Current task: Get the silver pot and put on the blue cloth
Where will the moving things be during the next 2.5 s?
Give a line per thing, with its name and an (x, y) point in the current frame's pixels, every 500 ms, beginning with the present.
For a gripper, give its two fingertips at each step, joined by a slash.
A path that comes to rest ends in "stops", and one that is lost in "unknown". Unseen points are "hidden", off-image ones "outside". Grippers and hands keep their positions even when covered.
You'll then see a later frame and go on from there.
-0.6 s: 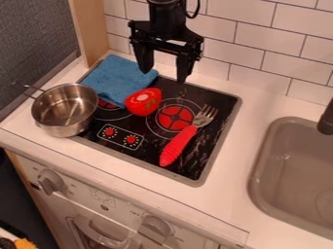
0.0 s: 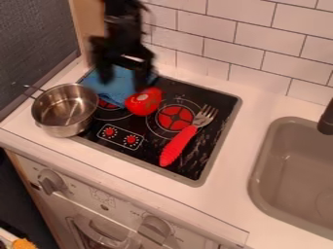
silver pot: (64, 109) (64, 110) (64, 111) (64, 113) (56, 103) (75, 80)
black robot gripper: (106, 83)/(139, 91) (96, 97)/(122, 107) (86, 110)/(105, 122) (76, 124)/(88, 138) (71, 120)/(79, 129) (93, 98)/(99, 103)

